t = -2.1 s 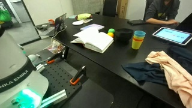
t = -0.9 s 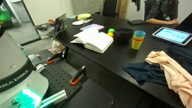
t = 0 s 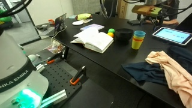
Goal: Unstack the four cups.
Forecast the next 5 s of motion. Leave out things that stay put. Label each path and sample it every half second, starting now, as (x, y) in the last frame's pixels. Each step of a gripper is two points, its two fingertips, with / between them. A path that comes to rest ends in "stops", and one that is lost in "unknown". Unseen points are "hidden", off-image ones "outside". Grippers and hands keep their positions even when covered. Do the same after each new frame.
blue cup: (139, 37) (139, 37) (139, 37) (138, 37) (137, 36) (139, 32) (143, 26) (141, 27) (135, 36) (132, 46) (134, 50)
yellow cup: (138, 39) (138, 39) (138, 39) (137, 39) (136, 39) (139, 34) (143, 29) (140, 30) (134, 39) (132, 48) (133, 52)
gripper: (154, 29)/(141, 26) (150, 35)/(139, 31) (147, 36)/(140, 33) (143, 37)/(142, 37) (141, 37)/(141, 36) (146, 31)/(145, 31) (151, 23)/(150, 23) (150, 24)/(149, 24) (140, 35)/(139, 35) (138, 45)/(137, 44) (139, 49)/(138, 49)

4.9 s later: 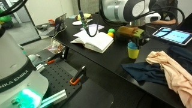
blue cup: (133, 49) (135, 50) (135, 51) (135, 50) (135, 50) (136, 50) (138, 47) (141, 43) (142, 34) (129, 32) (121, 37)
yellow cup: (133, 52) (134, 52) (134, 52) (135, 53) (135, 53) (136, 54) (137, 53) (139, 53) stops
gripper: (139, 49)/(138, 48) (142, 51)/(137, 49) (145, 51)/(134, 47) (140, 51)/(133, 48) (138, 49)/(137, 48) (141, 47)/(140, 47) (143, 45)/(142, 44) (147, 41)/(146, 41) (149, 31)/(148, 31) (134, 30)/(133, 30) (126, 36)/(125, 36)

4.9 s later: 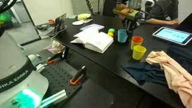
blue cup: (122, 36) (117, 42) (120, 48) (124, 52) stops
gripper: (128, 35)/(127, 34) (121, 41)/(121, 41) (125, 47)/(124, 47) (129, 51)/(128, 51) (136, 54)/(128, 50) (145, 48)/(132, 44) (146, 43)/(135, 39) (147, 43)/(138, 39) (147, 43)/(140, 40) (143, 43)/(141, 42) (142, 41)/(141, 41)

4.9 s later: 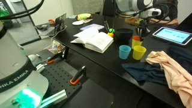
orange cup: (137, 42) (139, 42) (140, 43) (142, 43) (141, 41) (139, 42) (138, 40) (138, 37) (136, 39) (134, 42) (133, 44)
yellow cup: (137, 44) (138, 45) (140, 45) (141, 45) (141, 43) (139, 44) (138, 43) (138, 40) (136, 42) (134, 45) (133, 47)
gripper: (142, 41)/(141, 41) (143, 40)/(142, 40) (144, 44)/(144, 44) (147, 43)/(146, 42) (145, 40)/(145, 40) (146, 45)/(146, 44) (142, 42)/(141, 42) (145, 34)/(144, 33) (140, 38)/(139, 38) (138, 44)/(137, 44) (139, 45)/(136, 44)

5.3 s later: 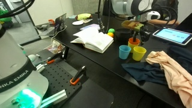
orange cup: (133, 44) (133, 44) (133, 44) (132, 43) (134, 42) (138, 35) (137, 35) (133, 30) (125, 31) (121, 37) (120, 41)
gripper: (142, 45)/(135, 42) (143, 43)/(133, 39) (141, 44)/(134, 41) (138, 43)/(137, 42) (138, 41)/(138, 40) (144, 33)/(143, 33) (142, 33)/(142, 33) (139, 27)/(139, 27) (129, 29)/(129, 29) (125, 36)/(125, 36) (124, 41)/(124, 40)

